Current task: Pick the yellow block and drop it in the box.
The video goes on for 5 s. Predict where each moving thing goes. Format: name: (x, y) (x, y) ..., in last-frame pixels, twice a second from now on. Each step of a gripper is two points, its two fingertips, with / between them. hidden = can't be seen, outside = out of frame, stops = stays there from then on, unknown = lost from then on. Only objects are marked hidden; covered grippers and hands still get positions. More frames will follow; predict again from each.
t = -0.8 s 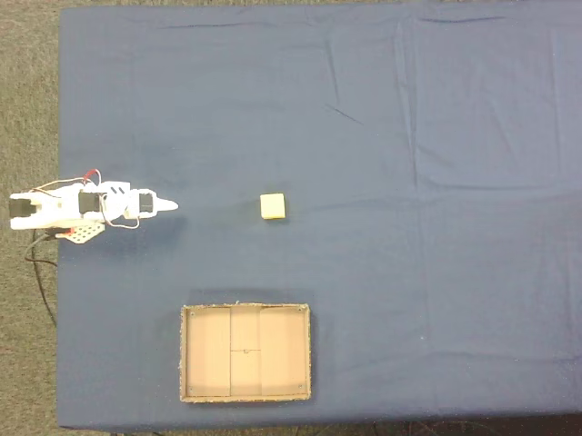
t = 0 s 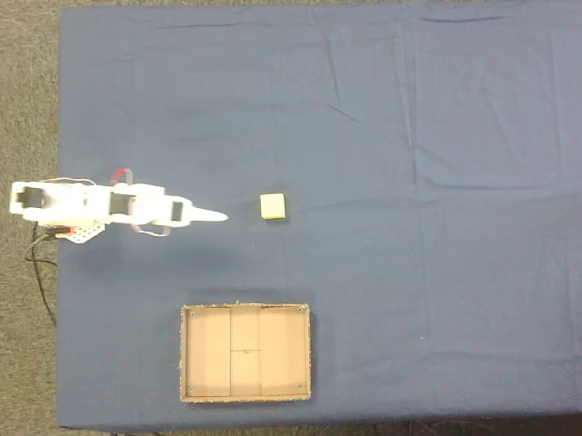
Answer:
yellow block: (273, 206) (273, 206) (273, 206) (262, 233) (245, 276) (227, 320) (229, 343) (240, 353) (243, 358) stops
gripper: (213, 217)/(227, 215) (248, 208)/(275, 203) (259, 207)/(286, 201) (264, 207)/(279, 202) (257, 223)/(271, 220) (209, 326)/(219, 328) (225, 343)/(239, 347) (224, 340)/(251, 347) (188, 232)/(188, 232) (184, 210)/(184, 210) (177, 209)/(177, 209)

